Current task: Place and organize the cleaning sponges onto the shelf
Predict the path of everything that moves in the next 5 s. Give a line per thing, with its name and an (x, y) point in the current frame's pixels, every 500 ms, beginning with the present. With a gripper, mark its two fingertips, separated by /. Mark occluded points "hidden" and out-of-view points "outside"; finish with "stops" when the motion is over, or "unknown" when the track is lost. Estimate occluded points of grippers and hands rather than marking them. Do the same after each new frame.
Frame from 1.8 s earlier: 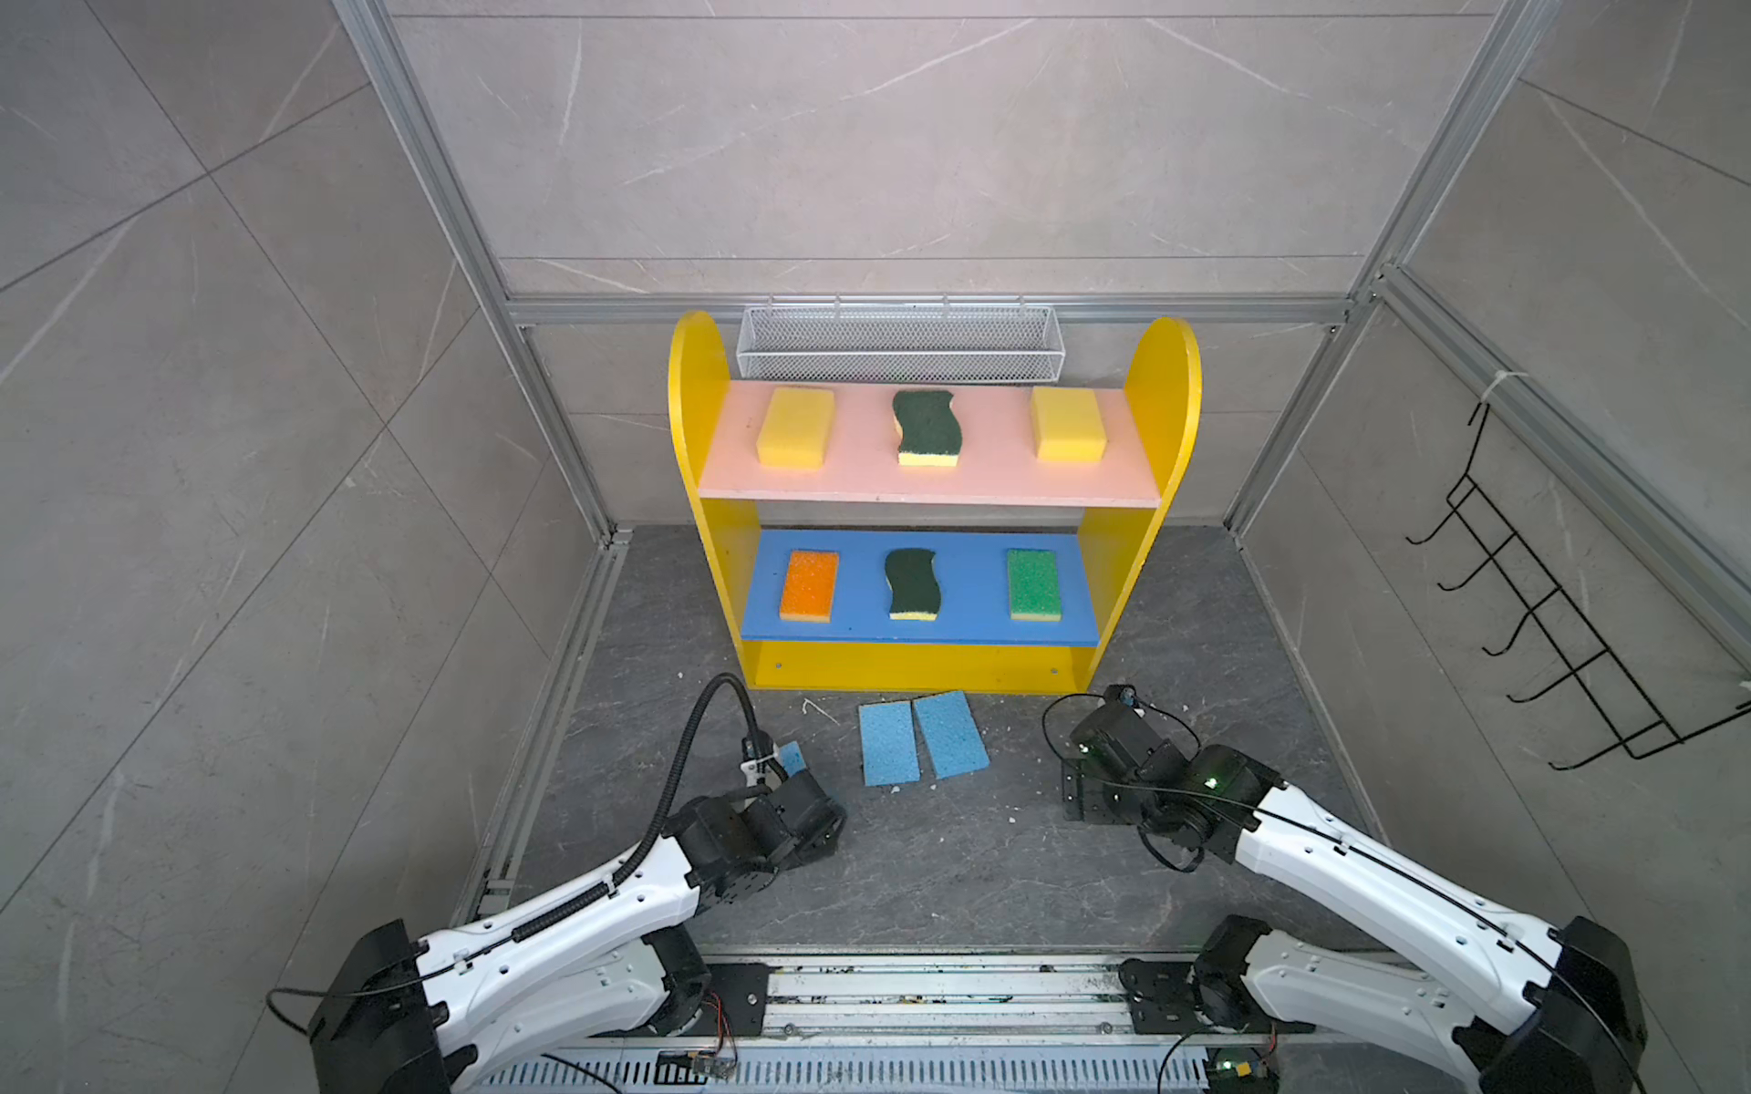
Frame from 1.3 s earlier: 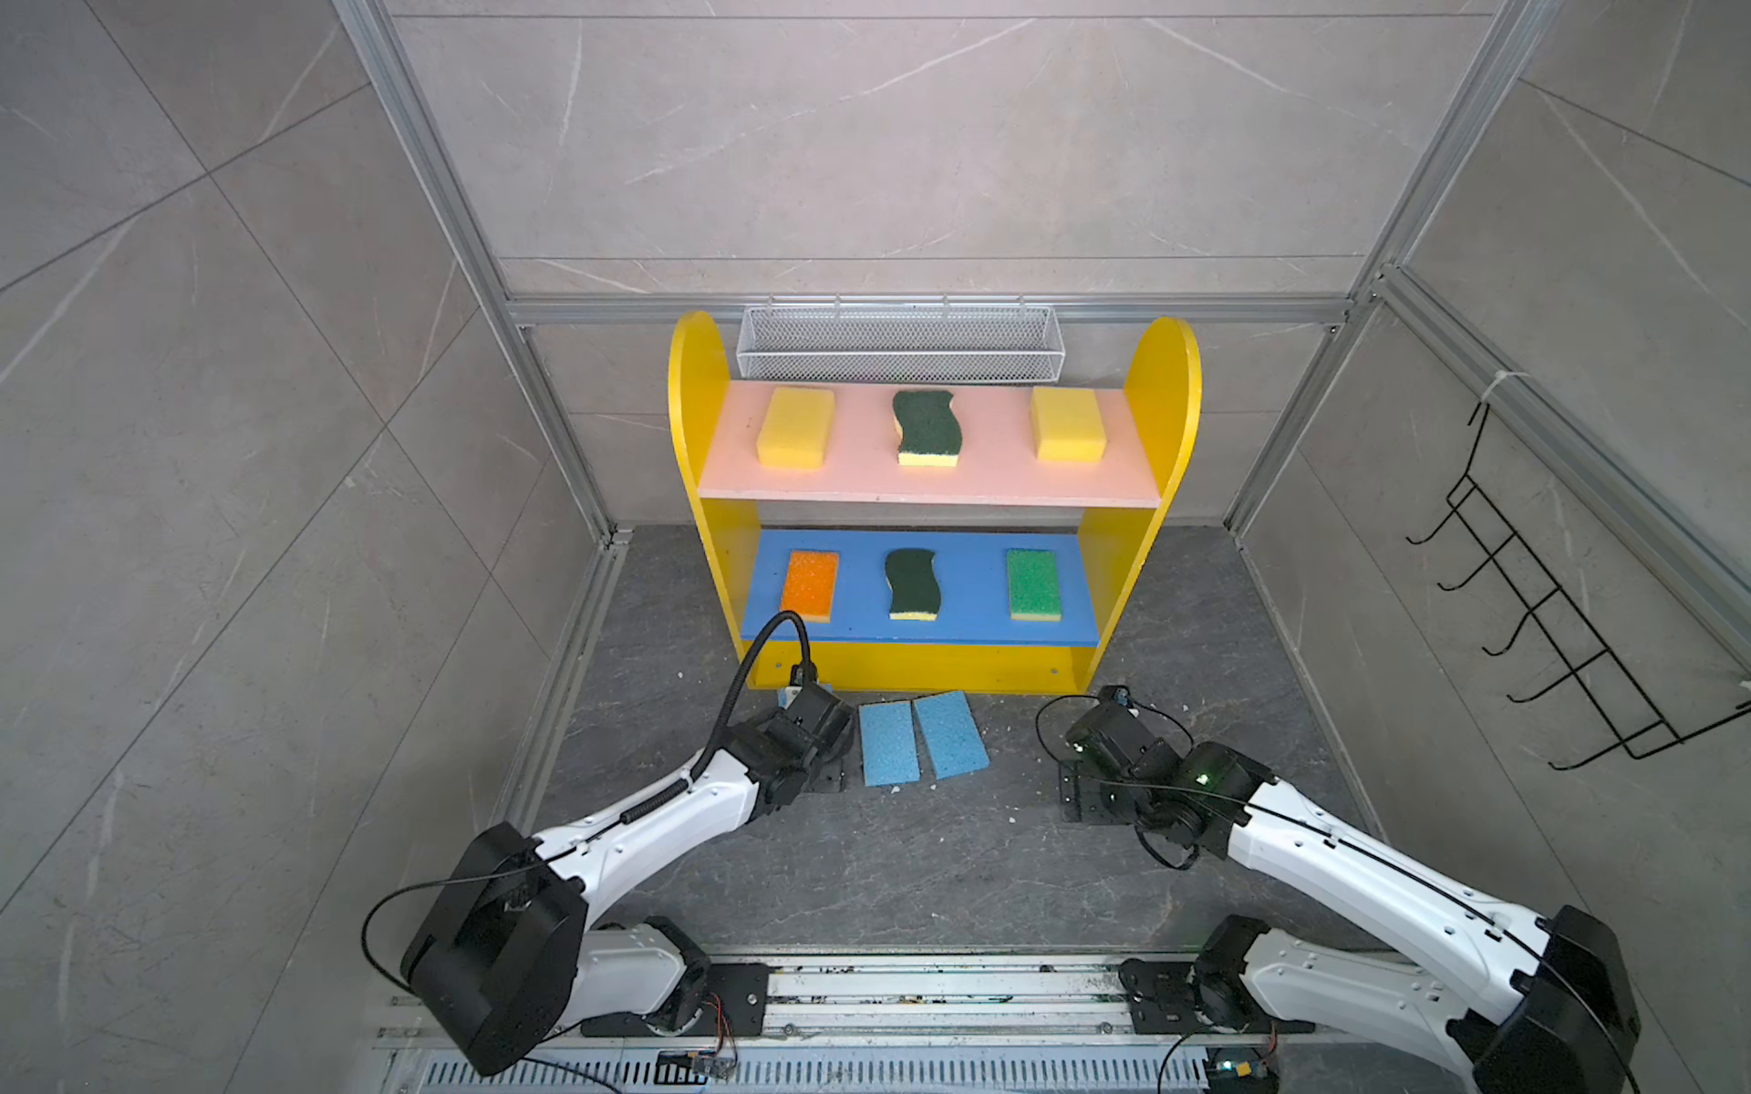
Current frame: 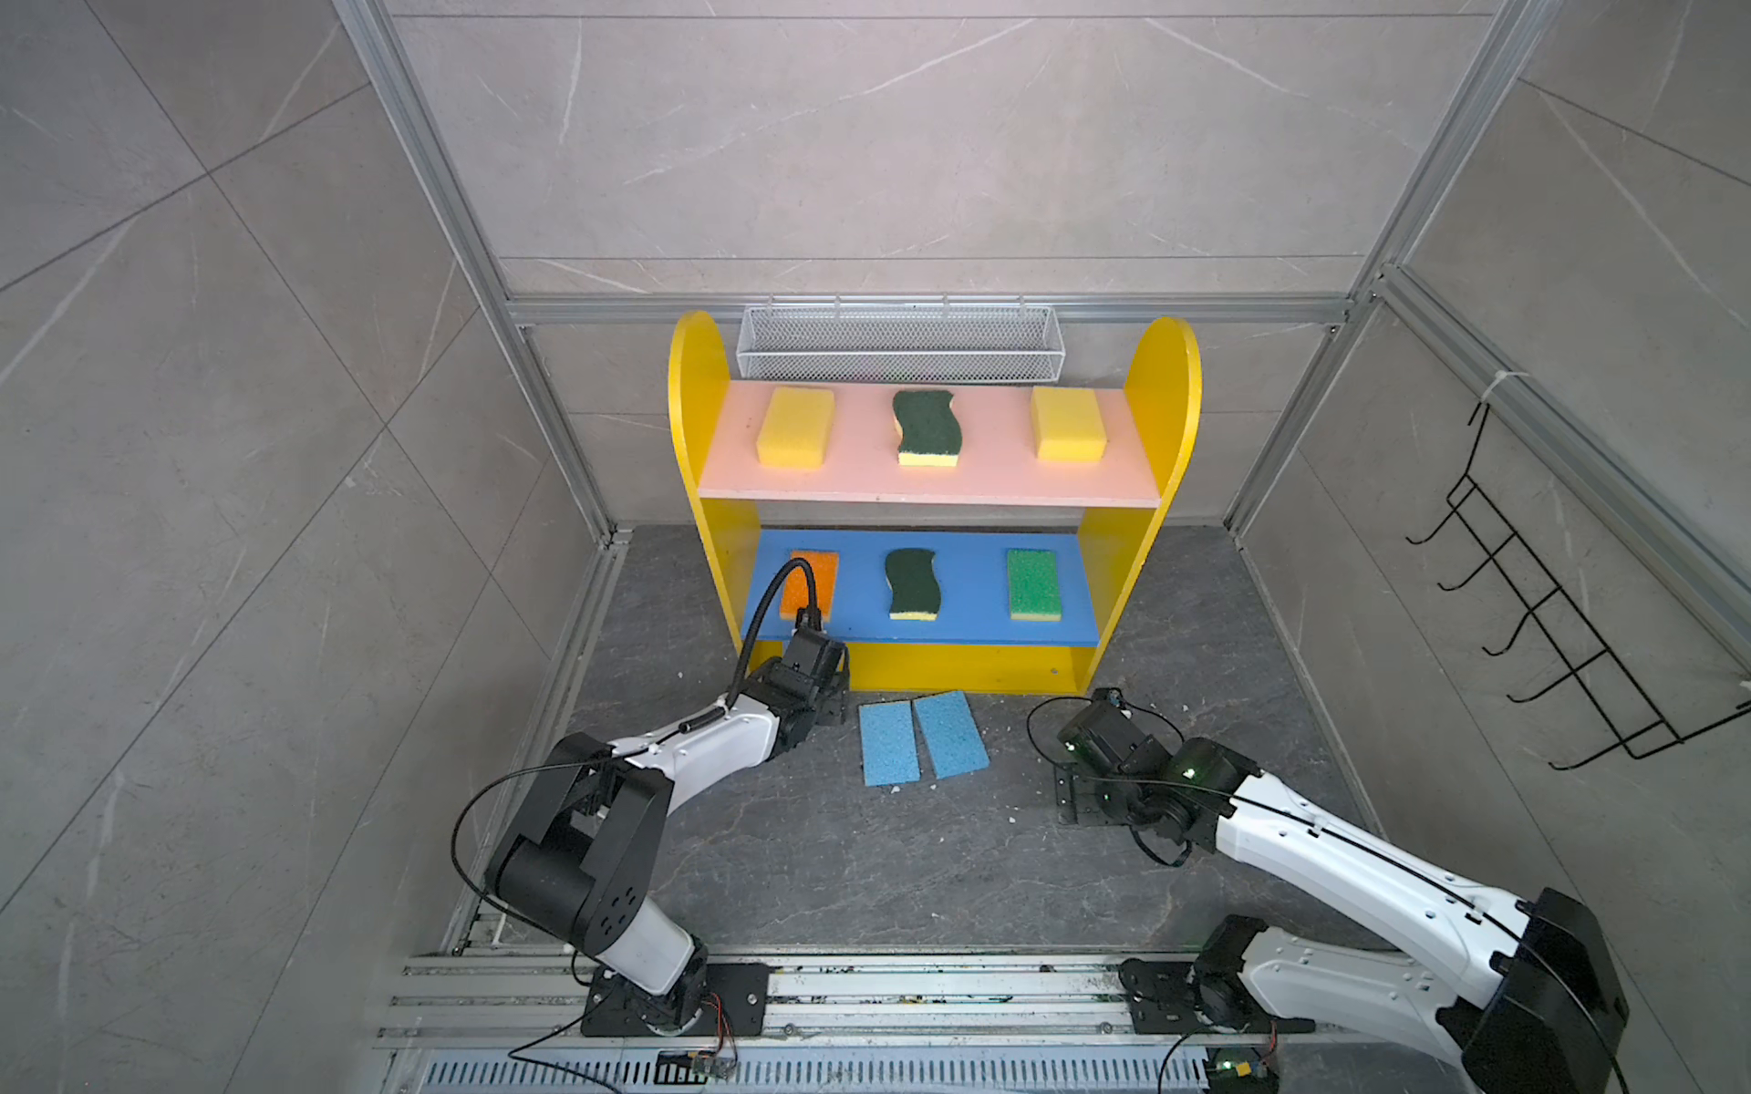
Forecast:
robot's left gripper: (789, 686)/(835, 689) (786, 678)/(831, 680) (790, 663)/(836, 664) (782, 660)/(833, 662) (766, 686)/(817, 686) (781, 725)/(801, 720) (800, 715)/(802, 713) (795, 708)/(797, 706) (797, 699)/(799, 698) (797, 688)/(798, 686) (800, 673)/(801, 671)

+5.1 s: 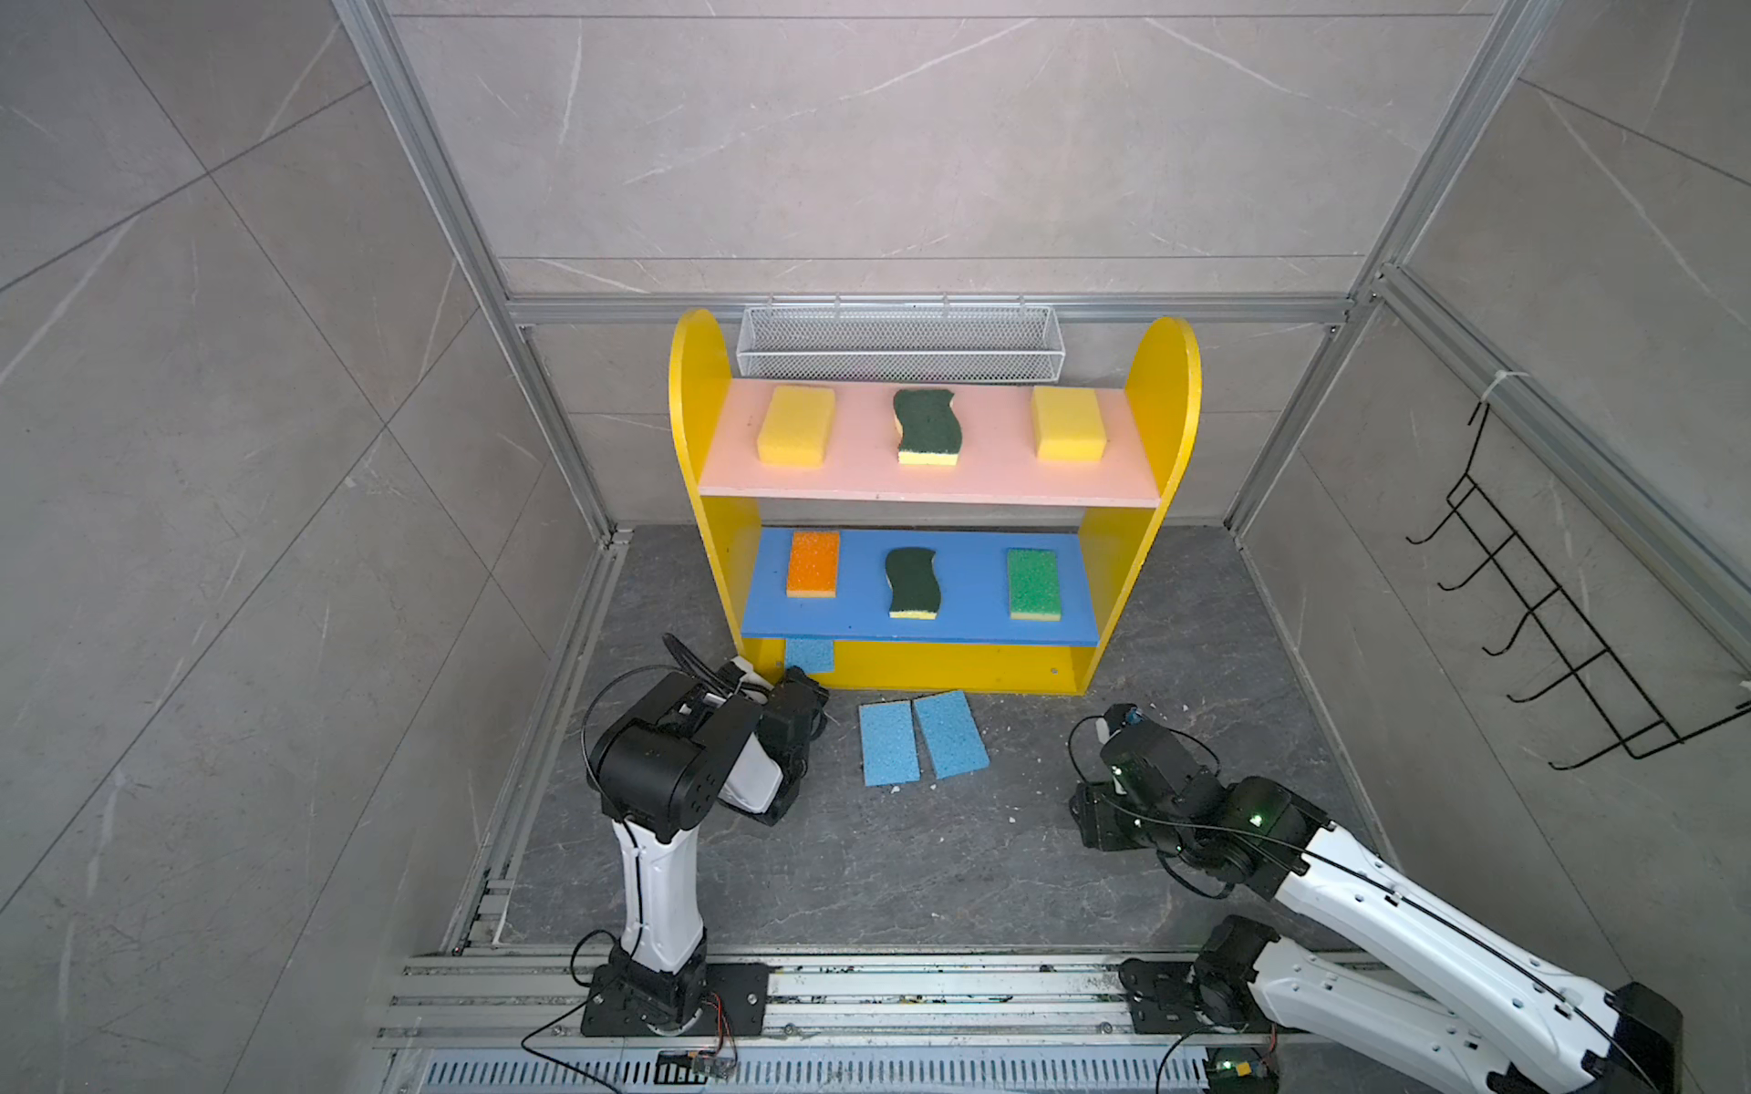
robot's left gripper: (799, 672)/(801, 671) (795, 713)/(799, 710) (719, 749)/(738, 735) (702, 767)/(743, 749) (694, 767)/(742, 745) (693, 769)/(743, 748) (696, 767)/(747, 746) (695, 766)/(746, 746) stops
robot's right gripper: (1071, 807)/(1117, 803) (1061, 810)/(1111, 806) (1024, 811)/(1077, 802) (982, 808)/(1035, 795) (943, 788)/(999, 769) (931, 774)/(989, 754) (936, 769)/(994, 750) (935, 766)/(986, 750) (934, 755)/(978, 745) (935, 747)/(978, 740) (957, 759)/(1002, 754)

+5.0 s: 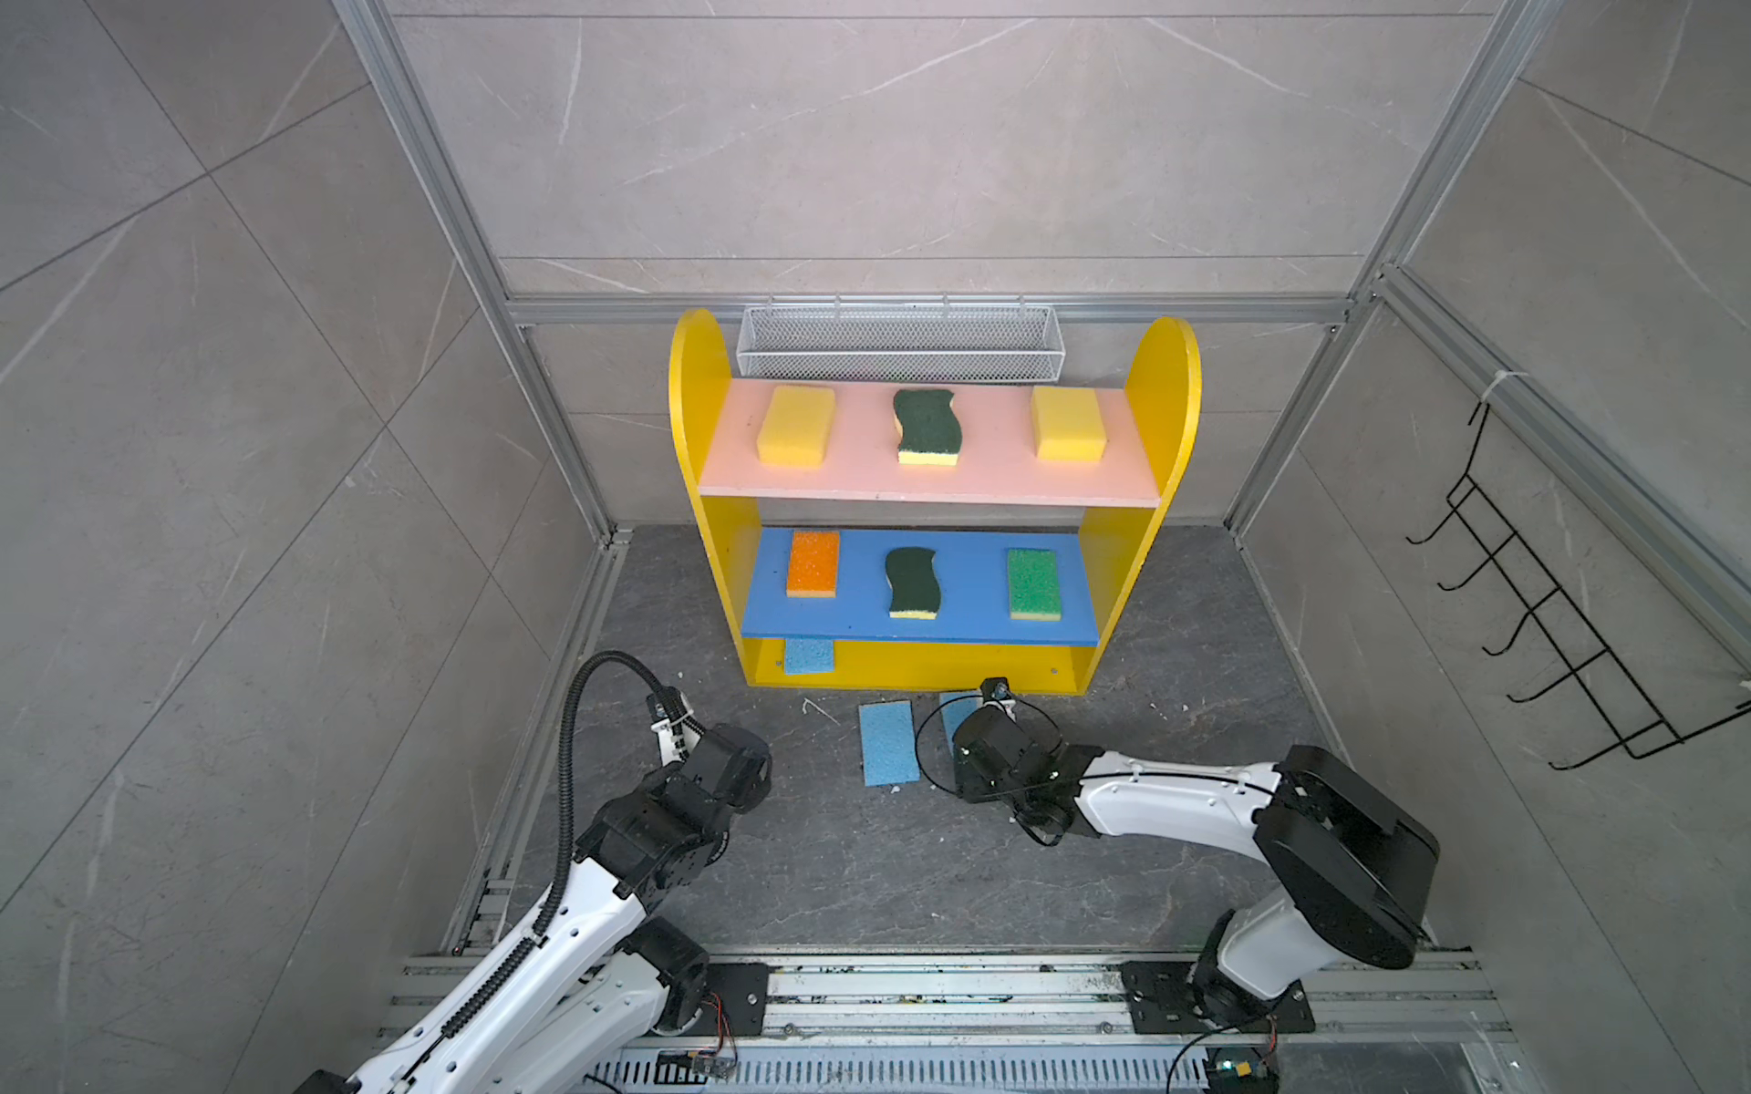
flat blue sponge: (971, 730) (1015, 692) (1025, 678) (1031, 669) (1034, 662) (1027, 656) stops
robot's right gripper: (957, 759)/(1002, 754) (997, 722)/(1043, 721) (1006, 705)/(1051, 704) (1024, 689)/(1069, 689) (1016, 685)/(1061, 685) (1007, 677)/(1051, 676) (998, 670)/(1049, 670) (1007, 680)/(1060, 680) (1027, 733)/(1057, 738) (1029, 758)/(1038, 761) (1023, 760)/(1024, 760)

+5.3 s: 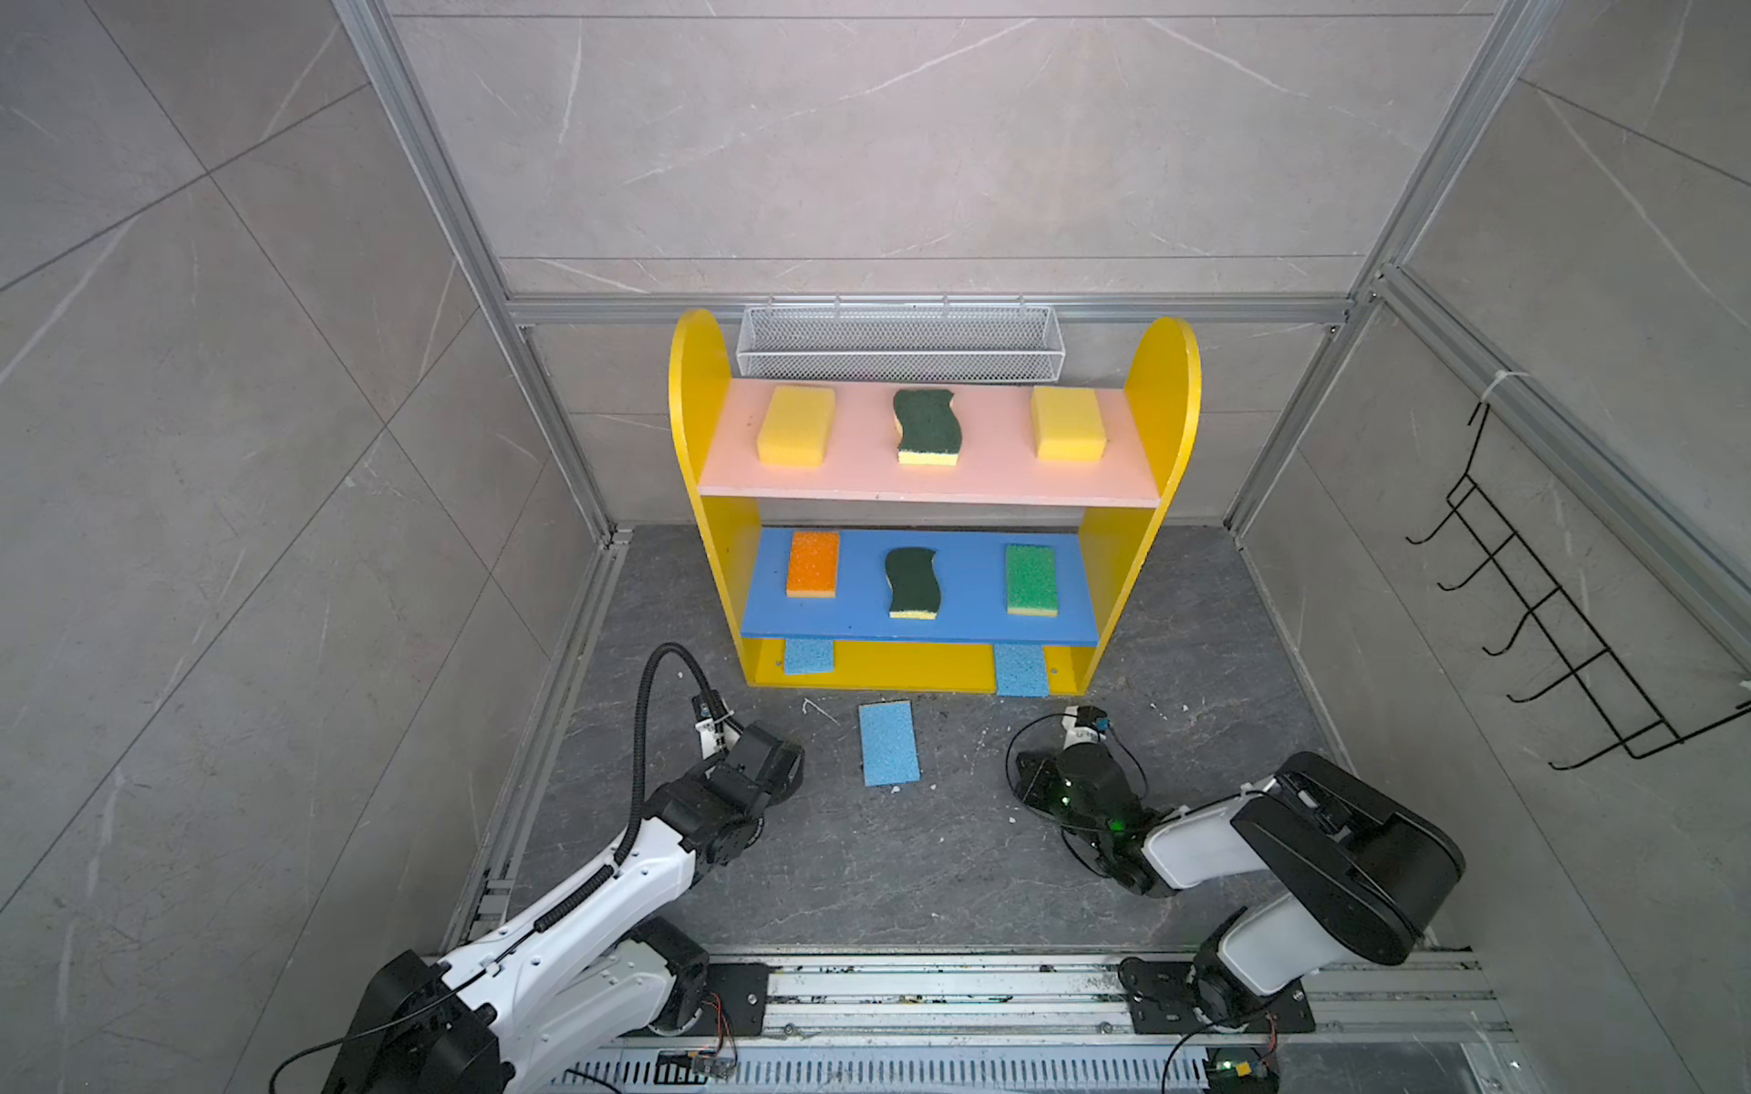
robot's right gripper: (1019, 759)/(1021, 760) (1025, 752)/(1026, 753) (1020, 733)/(1021, 734) (1017, 721)/(1018, 722) (1019, 709)/(1019, 710) (1022, 701)/(1023, 703) (1020, 693)/(1020, 695) (1013, 685)/(1014, 686) stops

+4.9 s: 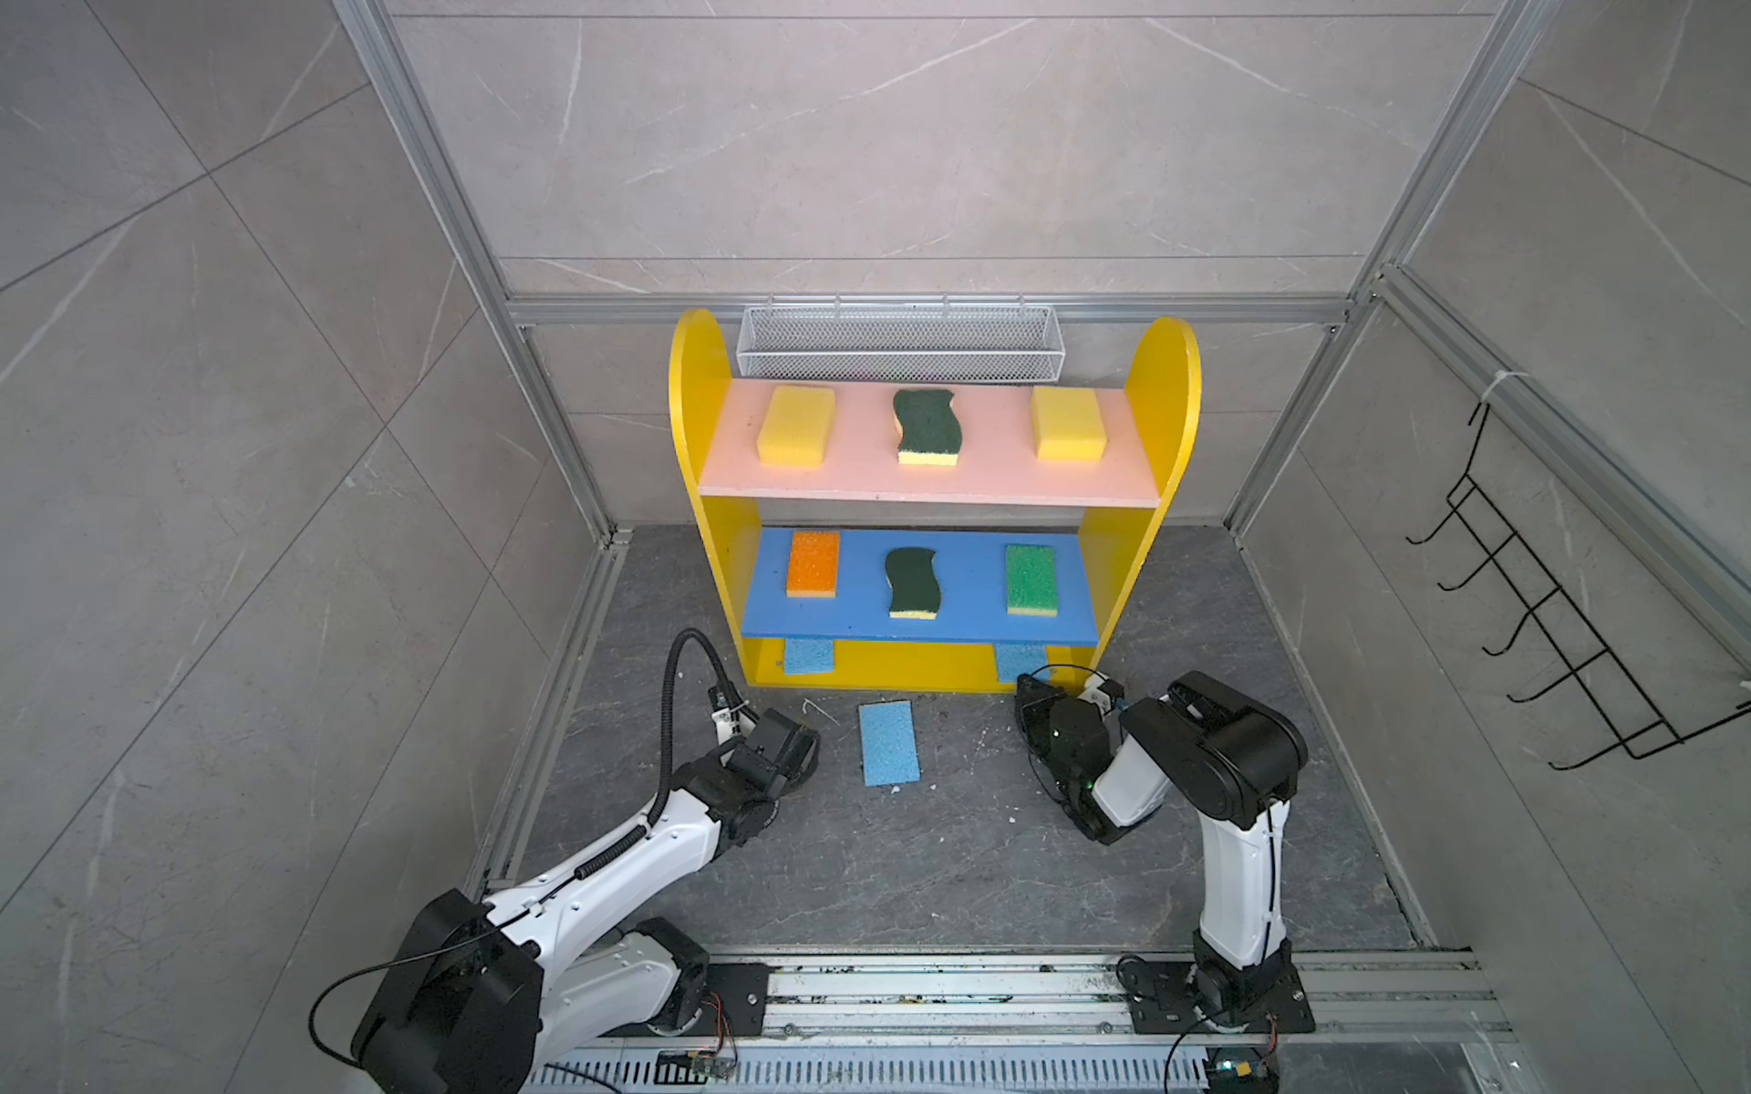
robot's left gripper: (732, 770)/(778, 751) (733, 770)/(779, 751) (735, 775)/(785, 756) (753, 774)/(825, 760) (818, 768)/(888, 762) (854, 774)/(920, 767) (862, 780)/(928, 772) (863, 781)/(928, 773) (870, 777)/(918, 771) (870, 778)/(921, 773) (885, 754)/(934, 759)
robot's right gripper: (1023, 679)/(1023, 680) (1031, 689)/(1031, 690) (1047, 732)/(1048, 733) (1083, 752)/(1105, 767) (1087, 765)/(1129, 782) (1093, 771)/(1146, 786) stops

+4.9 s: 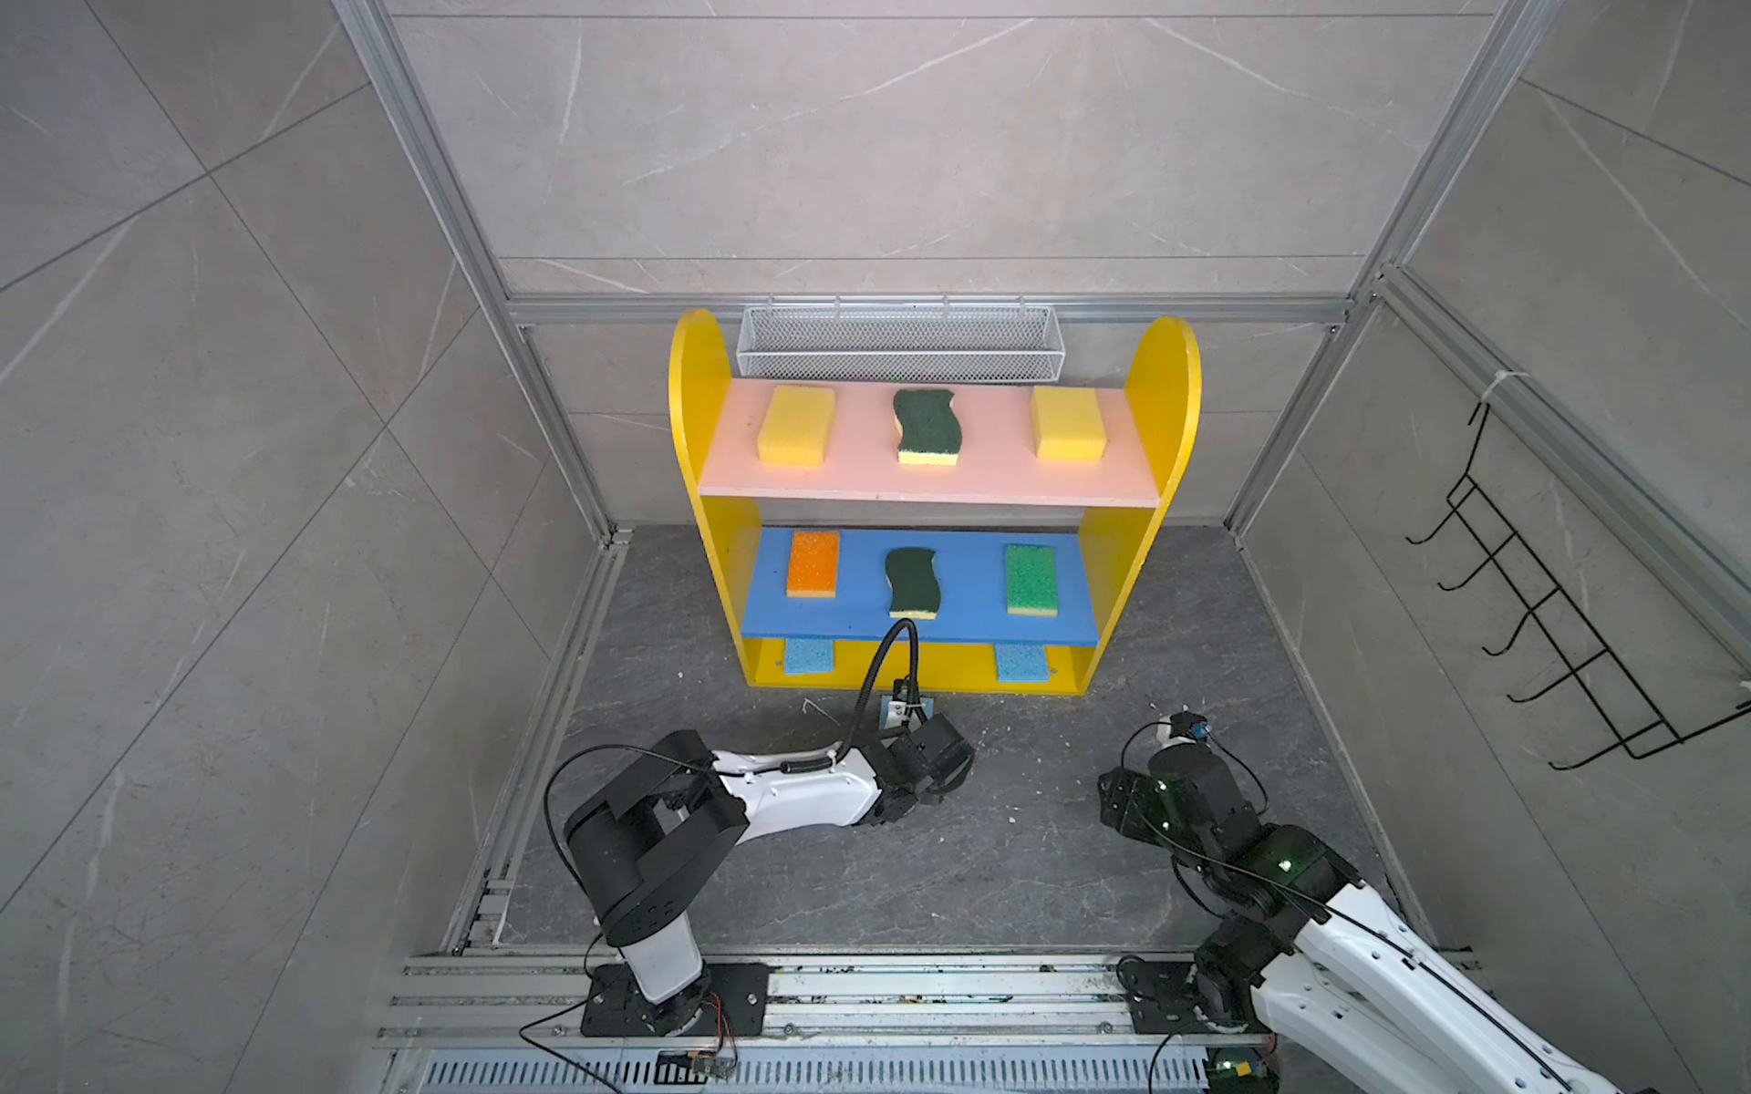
flat blue sponge: (906, 730) (908, 714) (913, 691) (917, 670) stops
robot's left gripper: (881, 762)/(928, 766) (883, 738)/(931, 743) (887, 713)/(934, 716) (893, 691)/(939, 693) (902, 670)/(946, 671) (894, 666)/(948, 666) (883, 685)/(940, 691) (829, 711)/(889, 715) (852, 765)/(871, 763) (886, 760)/(900, 757) (871, 768)/(883, 765)
robot's right gripper: (1100, 781)/(1151, 795) (1102, 784)/(1153, 797) (1098, 786)/(1148, 798) (1094, 785)/(1144, 797) (1093, 787)/(1143, 798) (1091, 788)/(1140, 799) (1090, 788)/(1134, 798) (1073, 783)/(1114, 792) (1072, 783)/(1112, 792) (1058, 782)/(1087, 787) (1014, 760)/(1022, 762)

